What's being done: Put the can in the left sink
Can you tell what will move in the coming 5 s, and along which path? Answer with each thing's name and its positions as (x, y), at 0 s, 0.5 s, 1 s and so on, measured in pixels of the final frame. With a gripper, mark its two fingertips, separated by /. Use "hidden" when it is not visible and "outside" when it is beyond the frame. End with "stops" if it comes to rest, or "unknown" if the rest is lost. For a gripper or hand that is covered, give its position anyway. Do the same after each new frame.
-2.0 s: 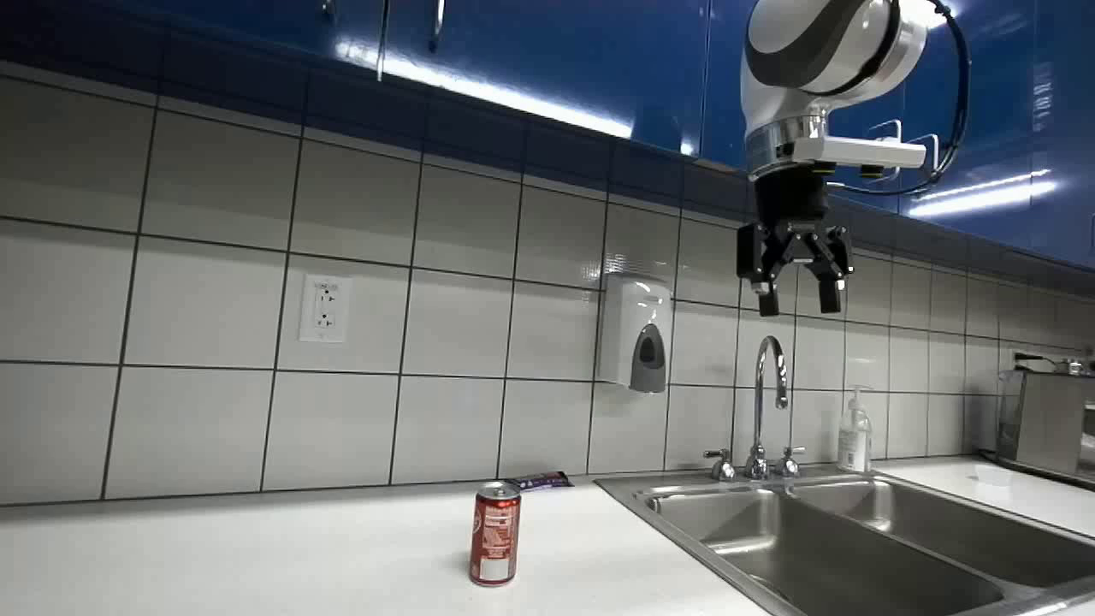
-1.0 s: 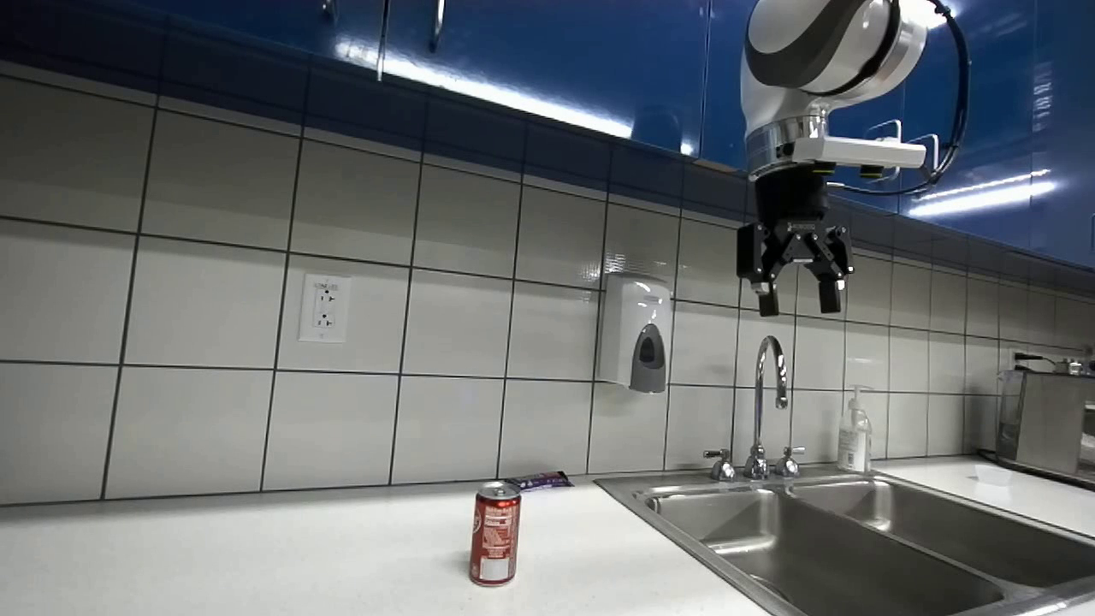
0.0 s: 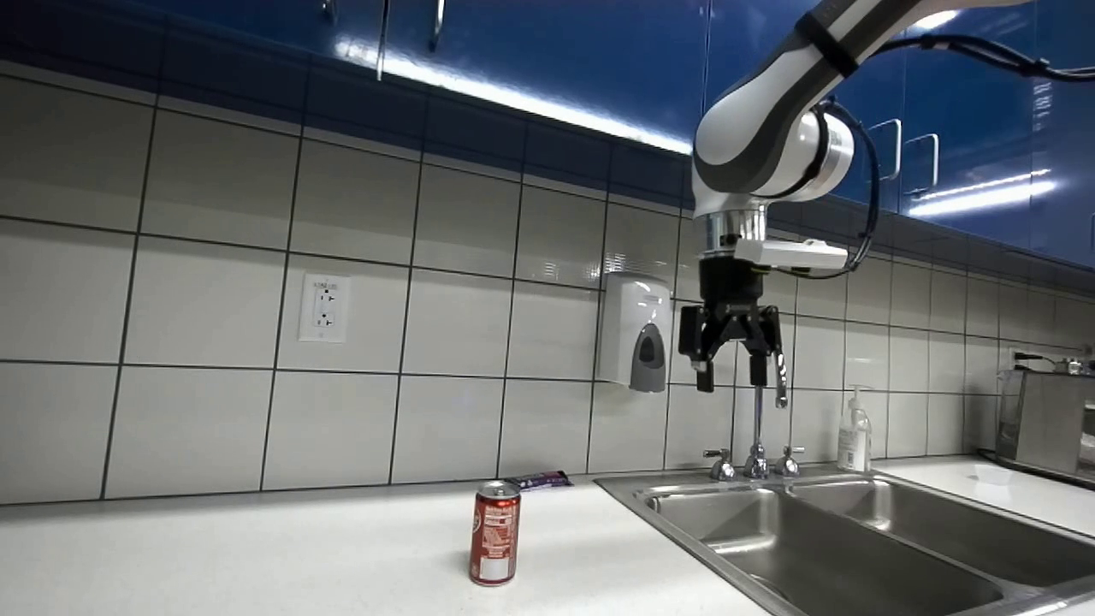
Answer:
gripper: (755, 385)/(709, 392) (705, 437)/(661, 448) (657, 461)/(613, 474) (607, 436)/(561, 447) (571, 452)/(523, 463) (536, 469)/(486, 482) (529, 489)/(479, 504) (530, 506)/(479, 523) (528, 516)/(473, 531) stops

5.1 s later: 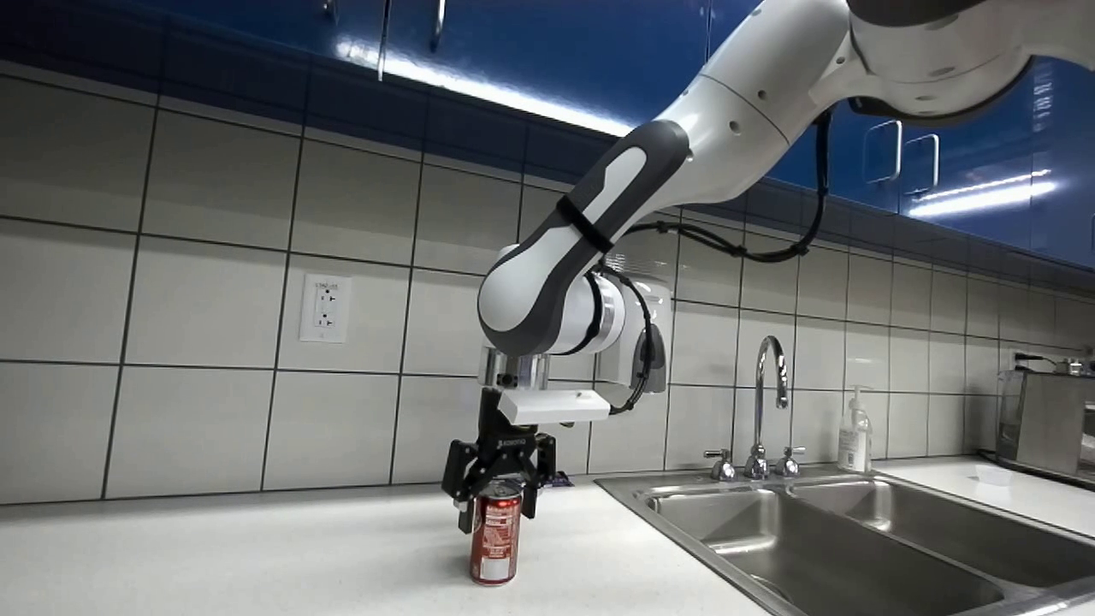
red soda can: (495, 534) (495, 534) (501, 530) (539, 506) (640, 499) (768, 493) (836, 503) (855, 536) (830, 572) (807, 600) (803, 599)
gripper: (525, 514)/(469, 528) (515, 519)/(474, 530) (515, 519)/(478, 529) (553, 494)/(516, 503) (647, 488)/(613, 498) (778, 482)/(752, 489) (843, 493)/(821, 500) (855, 524)/(837, 534) (828, 567)/(811, 579) (806, 590)/(789, 602) (803, 588)/(784, 600)

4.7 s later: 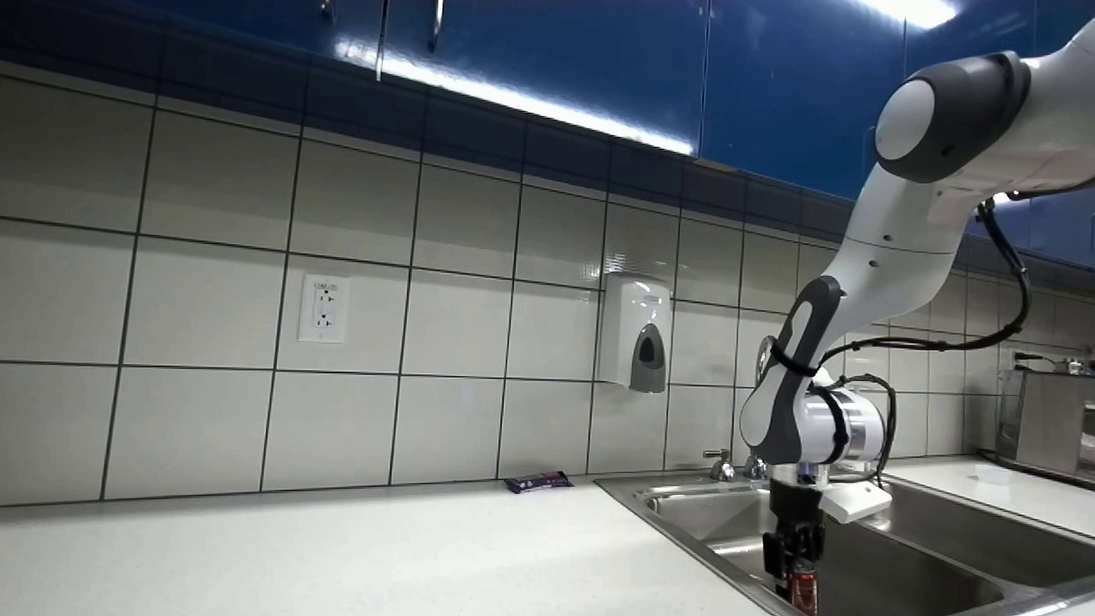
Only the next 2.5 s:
gripper: (803, 589)/(786, 601) (805, 581)/(780, 597) (797, 542)/(773, 558) (769, 482)/(746, 498) (725, 478)/(684, 493) (712, 493)/(655, 504)

